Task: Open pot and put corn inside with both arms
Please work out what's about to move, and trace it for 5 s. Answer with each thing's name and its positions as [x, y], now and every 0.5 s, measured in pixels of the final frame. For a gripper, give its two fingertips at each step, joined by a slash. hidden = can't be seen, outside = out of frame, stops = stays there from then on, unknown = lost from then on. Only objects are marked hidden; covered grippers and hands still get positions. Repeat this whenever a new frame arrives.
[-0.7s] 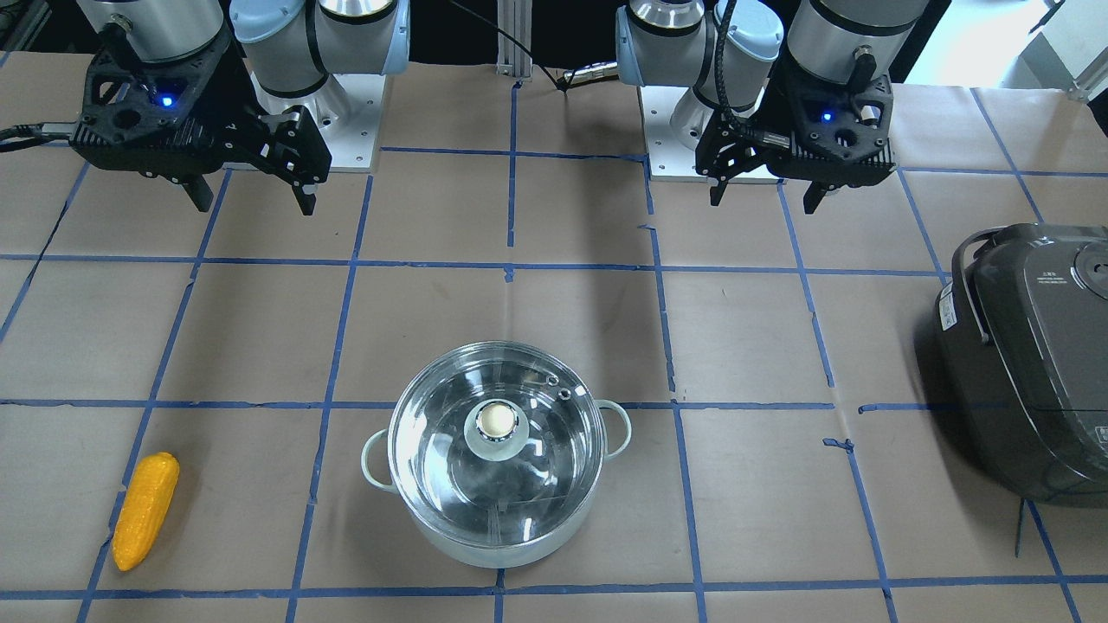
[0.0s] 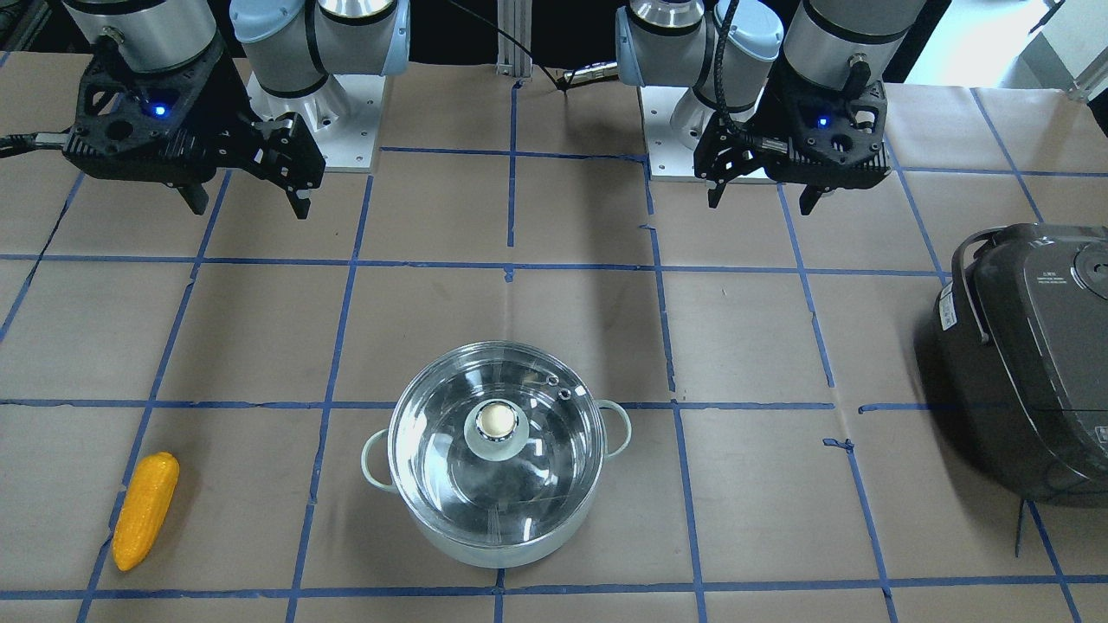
glass pot lid: [497, 441] [497, 441] [497, 441] [496, 441] [495, 442] [494, 443] [540, 454] [657, 483] [774, 512] [791, 517] [777, 516]
yellow corn cob: [145, 510] [145, 510] [145, 510] [144, 509] [140, 506] [136, 502] [187, 494] [323, 477] [459, 461] [499, 463] [502, 469]
robot's left gripper: [797, 211]/[714, 205] [788, 250]/[704, 250] [650, 379]/[562, 385] [547, 409]/[462, 420] [536, 419]/[455, 429] [525, 422]/[463, 429] [513, 417]/[469, 421] [715, 427]/[666, 425] [835, 486]/[792, 483] [815, 514]/[777, 511] [811, 499]/[757, 496]
robot's right gripper: [304, 215]/[210, 210] [260, 286]/[171, 276] [195, 457]/[119, 449] [169, 519]/[98, 519] [166, 522]/[122, 522] [158, 512]/[129, 512] [153, 472]/[120, 473] [329, 437]/[295, 439] [499, 453]/[467, 454] [521, 467]/[492, 467] [532, 464]/[480, 464]

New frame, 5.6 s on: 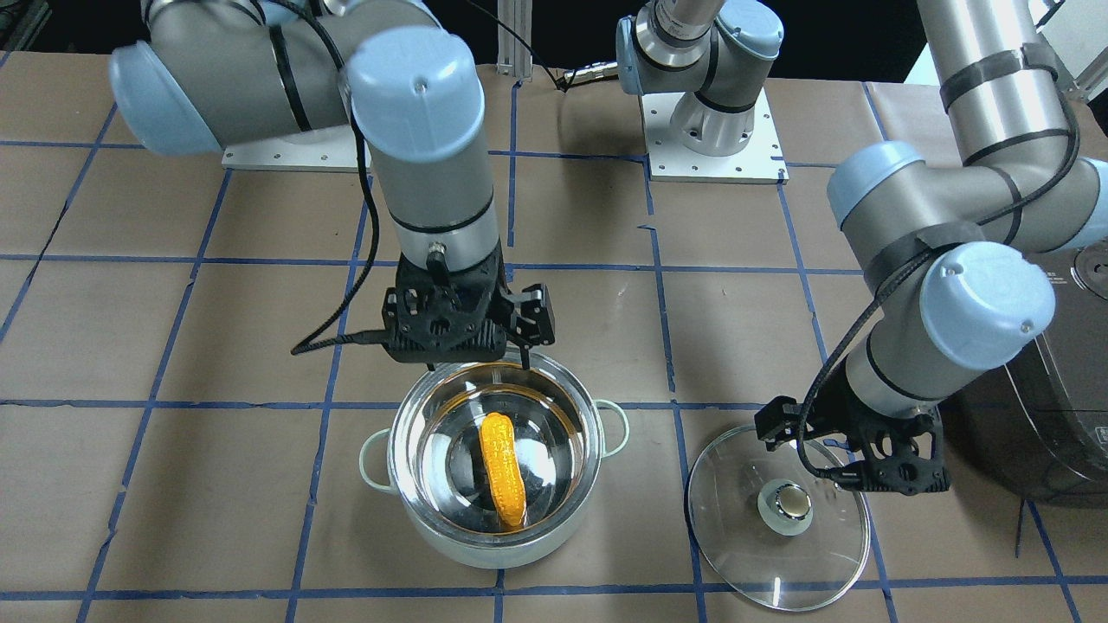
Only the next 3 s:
robot's left gripper: [842, 441]/[767, 440] [795, 326]/[709, 316] [793, 281]/[705, 270] [826, 252]/[736, 245] [848, 246]/[758, 242] stops
robot's right gripper: [523, 362]/[439, 363] [438, 206]/[351, 205] [369, 186]/[283, 182] [353, 188]/[263, 183] [347, 195]/[255, 191] stops

